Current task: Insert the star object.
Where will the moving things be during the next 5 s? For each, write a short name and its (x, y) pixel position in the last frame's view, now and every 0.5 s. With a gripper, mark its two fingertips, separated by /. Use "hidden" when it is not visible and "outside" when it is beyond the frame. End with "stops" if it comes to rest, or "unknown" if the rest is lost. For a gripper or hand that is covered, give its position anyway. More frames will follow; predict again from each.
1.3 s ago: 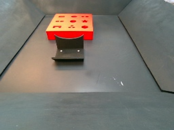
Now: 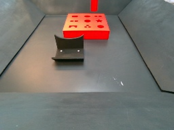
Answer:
red star peg: (94, 2) (95, 4) (99, 5) (99, 8) (98, 11) (99, 12) stops
robot gripper: outside outside (97, 2)/(103, 1) (97, 5)/(103, 4) (96, 9)/(102, 7) (97, 10)/(103, 8) stops

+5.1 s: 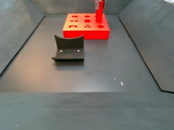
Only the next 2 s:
red star peg: (100, 12) (100, 12) (98, 17) (100, 18) (102, 20)
robot gripper: (97, 9)/(104, 8) (98, 10)/(103, 8) (96, 15)/(102, 13) (98, 17)/(103, 15) (100, 18)/(105, 16)

